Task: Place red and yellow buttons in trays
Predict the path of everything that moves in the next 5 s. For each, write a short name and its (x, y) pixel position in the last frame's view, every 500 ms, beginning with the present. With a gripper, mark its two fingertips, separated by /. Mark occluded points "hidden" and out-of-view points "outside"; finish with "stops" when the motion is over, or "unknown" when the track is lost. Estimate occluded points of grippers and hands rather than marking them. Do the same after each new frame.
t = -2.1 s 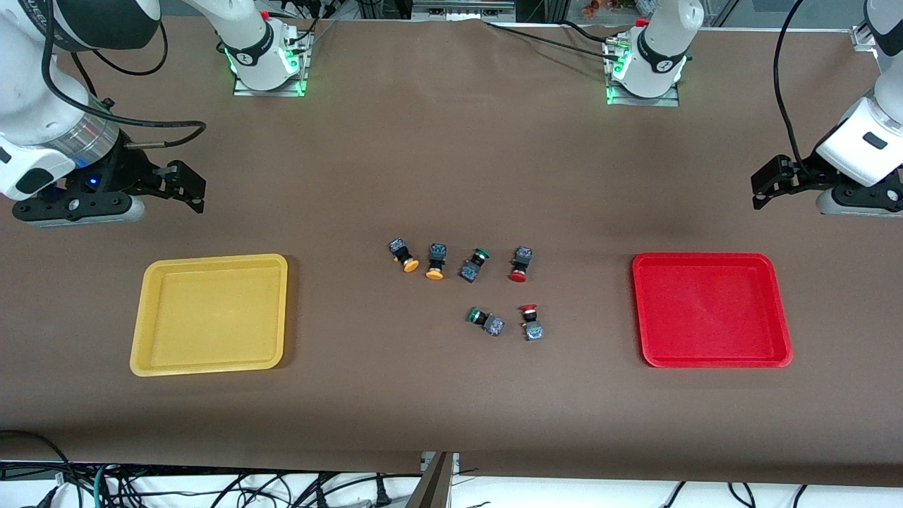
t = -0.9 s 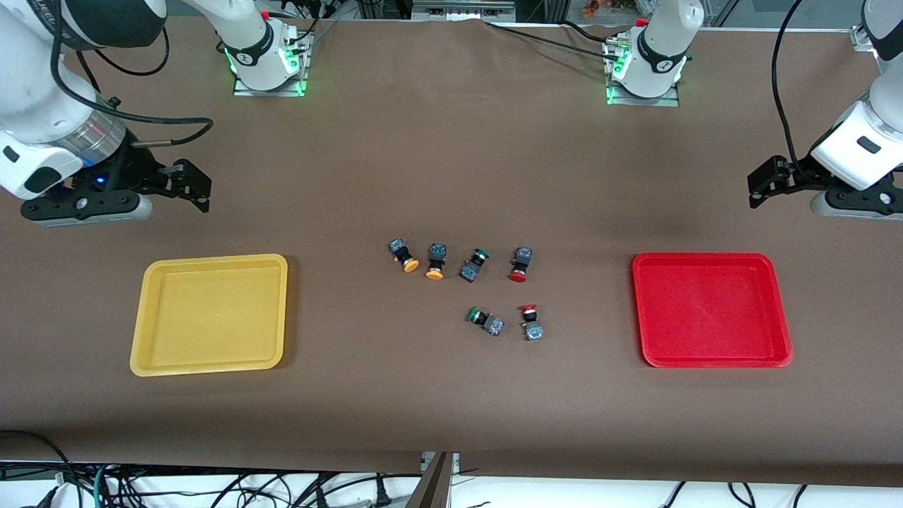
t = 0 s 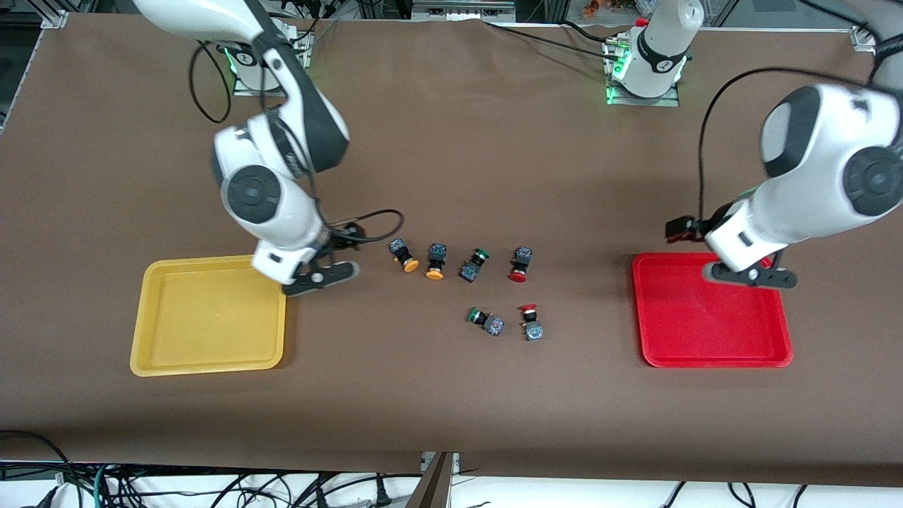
yellow push button: (404, 254) (404, 254) hidden hidden hidden hidden hidden (237, 308) stops
yellow push button: (436, 261) (436, 261) (436, 261) (436, 261) (436, 261) (436, 261) (436, 261) (436, 261) (436, 261) (436, 261) (407, 266)
red push button: (532, 323) (532, 323) hidden hidden hidden hidden hidden hidden hidden hidden (673, 302)
robot's left gripper: (671, 237)/(718, 242) (593, 298)/(633, 293) (552, 325)/(590, 316) (517, 326)/(555, 321) (521, 325)/(549, 323) (545, 330)/(563, 328) (645, 318)/(666, 316) (689, 307)/(710, 307) (679, 304)/(698, 304) (665, 300)/(685, 299) (655, 293)/(696, 292)
robot's right gripper: (310, 259)/(352, 247) (385, 246)/(421, 233) (383, 250)/(418, 238) (388, 254)/(419, 243) (386, 256)/(401, 251) (265, 291)/(281, 282) (218, 308)/(242, 295) (280, 299)/(317, 286) (388, 253)/(424, 256) (420, 246)/(453, 252) (426, 251)/(443, 253)

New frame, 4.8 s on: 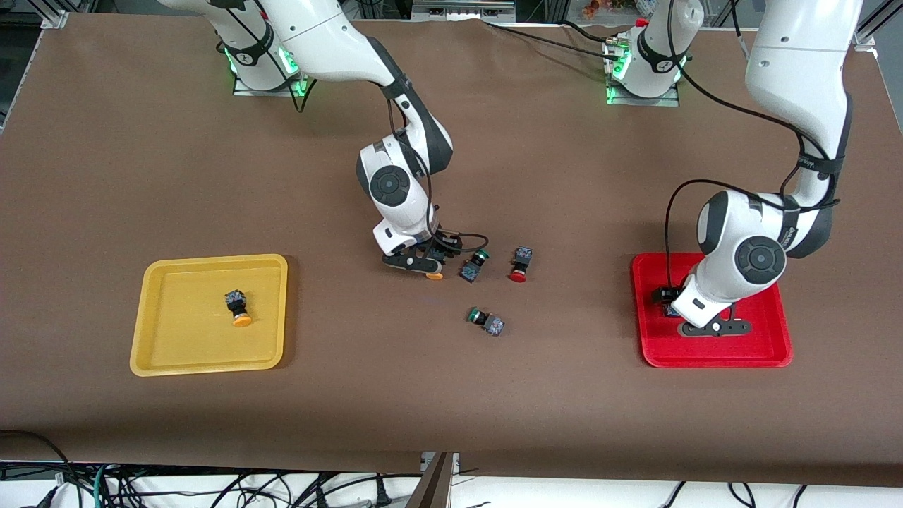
yellow push button: (436, 261) (367, 273) (298, 285) (248, 292) (258, 283) stops
red push button: (521, 264) hidden hidden hidden hidden (532, 271) hidden hidden hidden hidden (736, 305)
robot's left gripper: (661, 301)/(696, 299) (616, 278)/(658, 280) (538, 263)/(576, 272) (509, 259)/(545, 263) (504, 257)/(539, 258) (512, 261)/(528, 261) (577, 273)/(595, 271) (658, 283)/(677, 283) (723, 290)/(742, 294) (729, 296)/(754, 304) (745, 288)/(794, 303)
robot's right gripper: (424, 248)/(452, 253) (387, 263)/(403, 263) (268, 290)/(286, 284) (233, 289)/(259, 279) (236, 298)/(276, 287) (224, 279)/(269, 266) (192, 264)/(241, 254) (175, 220)/(226, 212) (170, 210)/(222, 202) stops

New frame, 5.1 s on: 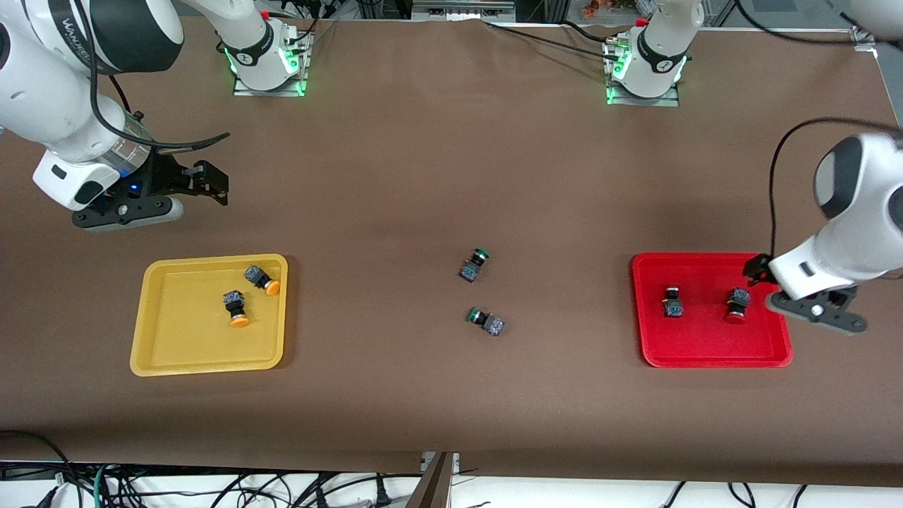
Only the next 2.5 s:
robot's left gripper: (755, 281)/(808, 297) (839, 257)/outside (806, 248)/(872, 252) (772, 231)/(833, 231) (767, 204)/(828, 204) unknown

